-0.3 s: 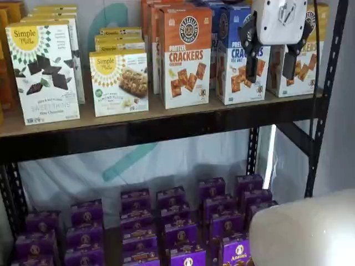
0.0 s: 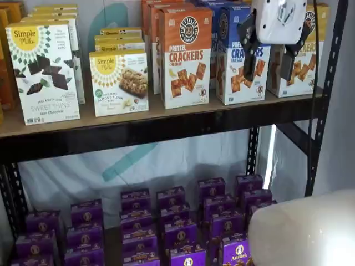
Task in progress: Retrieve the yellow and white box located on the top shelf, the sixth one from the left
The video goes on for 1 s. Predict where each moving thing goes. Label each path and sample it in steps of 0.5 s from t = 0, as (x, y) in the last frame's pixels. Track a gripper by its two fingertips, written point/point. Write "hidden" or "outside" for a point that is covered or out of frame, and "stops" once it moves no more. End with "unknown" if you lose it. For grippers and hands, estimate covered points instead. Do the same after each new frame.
white gripper with black fingers: (248, 80)/(286, 79) (252, 78)/(288, 75) (258, 77)/(292, 71)

